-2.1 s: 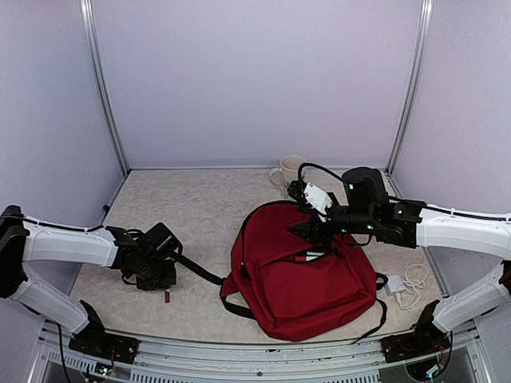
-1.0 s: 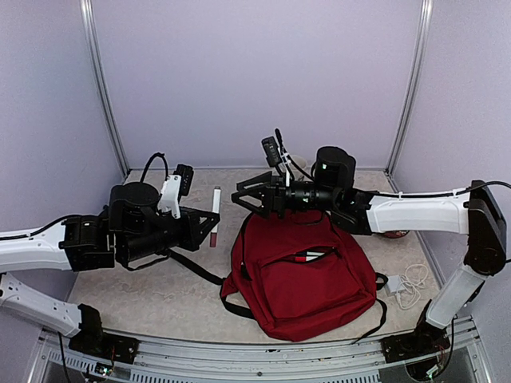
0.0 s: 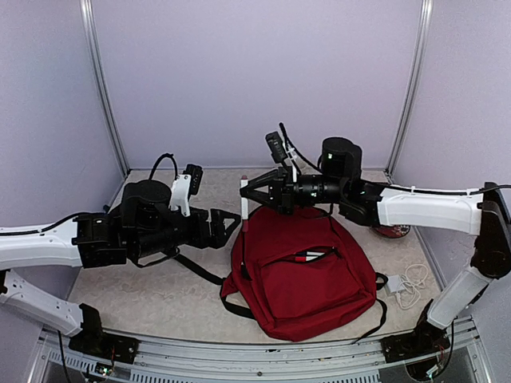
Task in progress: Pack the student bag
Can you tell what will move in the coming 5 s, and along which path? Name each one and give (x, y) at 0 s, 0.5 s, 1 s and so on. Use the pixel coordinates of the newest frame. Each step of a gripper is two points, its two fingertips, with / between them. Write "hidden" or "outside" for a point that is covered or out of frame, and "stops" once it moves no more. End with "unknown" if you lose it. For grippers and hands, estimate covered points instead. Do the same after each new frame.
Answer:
white marker with red cap: (244, 203) (294, 242) (306, 252) (306, 253) (296, 258) (294, 258) (293, 259) (294, 259) hidden hidden hidden
red backpack: (299, 274) (299, 274) (300, 273) (301, 273) (293, 279) (288, 281) (285, 282) (284, 281) (287, 276) stops
robot's left gripper: (208, 214)/(239, 218) (215, 255)/(242, 254) (245, 256)/(245, 256) (247, 252)/(247, 252) (233, 269)/(233, 269) (203, 254)/(231, 257) (215, 237)/(237, 239) (216, 262)/(217, 262) (213, 265)/(242, 274) (240, 224)/(263, 229) (253, 229)/(272, 233)
robot's right gripper: (242, 191)/(243, 189) (290, 245)/(290, 243) (307, 250)/(307, 247) (307, 251)/(308, 231) (309, 224)/(321, 212) (311, 250)/(323, 245) (327, 274)/(339, 273) (318, 249)/(319, 249) (309, 219)/(318, 216) (295, 223)/(303, 222) (289, 226)/(293, 226)

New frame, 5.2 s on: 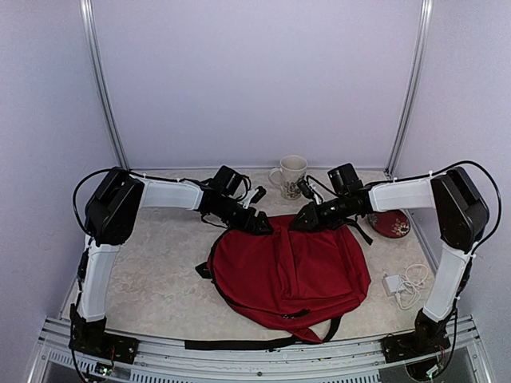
red backpack: (288, 273) (288, 273) (288, 273) (286, 272) (282, 271) (278, 272) (276, 273) (277, 273) (273, 272) (270, 271) (271, 267)
robot's left gripper: (256, 230)/(272, 232) (260, 232)/(268, 234) (260, 232)/(268, 233) (251, 226)/(259, 225) (244, 231)/(252, 229) (220, 234)/(243, 235) (251, 221)/(271, 227) (267, 240)/(268, 240) (258, 234)/(258, 234) (250, 234)/(251, 234) (255, 218)/(255, 218)
robot's right gripper: (290, 226)/(294, 226) (291, 229)/(294, 229) (292, 233)/(293, 234) (288, 246)/(288, 246) (289, 243)/(289, 243) (283, 231)/(283, 231) (283, 239)/(283, 239) (283, 239)/(283, 239) (290, 258)/(290, 258) (316, 295)/(316, 295) (307, 271)/(313, 271)

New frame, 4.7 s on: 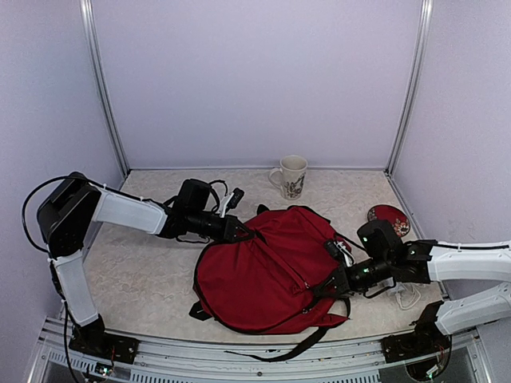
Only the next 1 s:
robot's left gripper: (250, 234)/(251, 234) (263, 212)/(265, 213) (196, 162)/(223, 163)
robot's right gripper: (316, 293)/(316, 293) (315, 241)/(323, 242) (375, 182)/(395, 193)

